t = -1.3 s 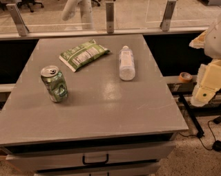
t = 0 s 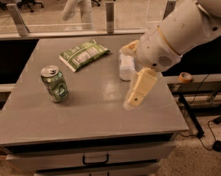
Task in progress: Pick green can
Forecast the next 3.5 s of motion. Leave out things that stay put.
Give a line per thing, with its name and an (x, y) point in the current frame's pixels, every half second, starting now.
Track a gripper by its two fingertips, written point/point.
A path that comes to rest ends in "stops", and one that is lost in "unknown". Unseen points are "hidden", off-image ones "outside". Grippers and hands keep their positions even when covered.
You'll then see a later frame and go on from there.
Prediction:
green soda can: (54, 84) (54, 84) (54, 84) (54, 84) (53, 83) (51, 82) (50, 80) (47, 74)
robot gripper: (127, 108)/(120, 51) (106, 107)/(99, 48) (90, 102)/(88, 47) (77, 96)/(80, 47) (64, 94)/(70, 51) (52, 93)/(59, 59) (40, 92)/(47, 67) (36, 84)/(44, 60)

